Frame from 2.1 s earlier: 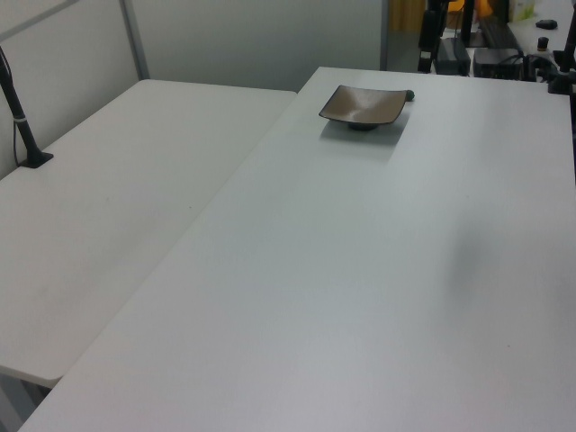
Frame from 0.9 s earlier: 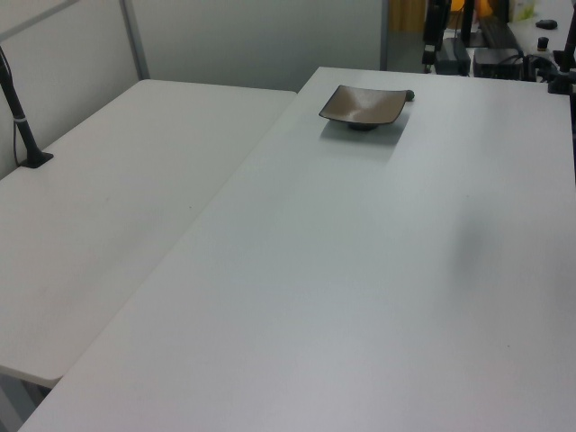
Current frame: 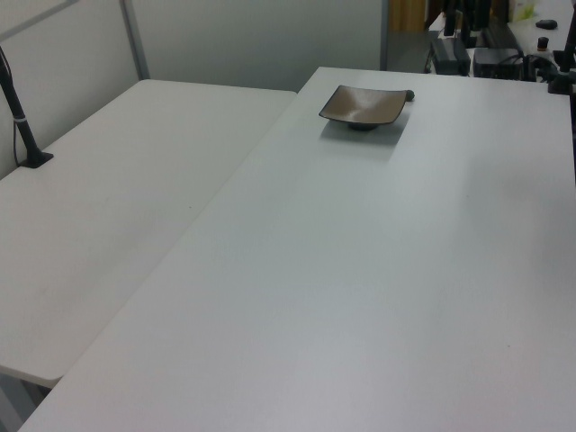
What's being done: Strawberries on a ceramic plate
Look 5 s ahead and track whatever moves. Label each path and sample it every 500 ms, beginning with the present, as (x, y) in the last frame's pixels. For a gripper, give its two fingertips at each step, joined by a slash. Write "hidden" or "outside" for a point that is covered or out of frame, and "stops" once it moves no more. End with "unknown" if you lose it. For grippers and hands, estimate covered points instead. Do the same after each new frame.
gripper: (450, 36)/(469, 47) (443, 47)/(460, 61) (439, 58)/(450, 76) (433, 72)/(440, 92) (424, 77)/(428, 98) (418, 76)/(418, 97) (416, 79)/(416, 98) (409, 85)/(408, 102) (405, 90)/(405, 98) (409, 89)/(409, 96) (410, 84)/(409, 92)

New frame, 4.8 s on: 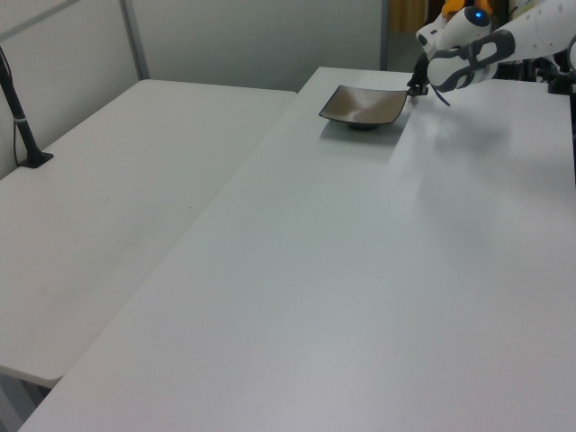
small green strawberry: (412, 91) (414, 73) (402, 48) (379, 58) (368, 83) (365, 100) (367, 109) stops
gripper: (410, 87)/(409, 94) (412, 71)/(411, 78) (401, 41)/(399, 49) (376, 51)/(373, 57) (366, 77)/(362, 82) (363, 96)/(359, 100) (366, 100)/(359, 107) (366, 86)/(351, 100) (384, 64)/(370, 77) (420, 42)/(407, 49) (433, 26)/(421, 32)

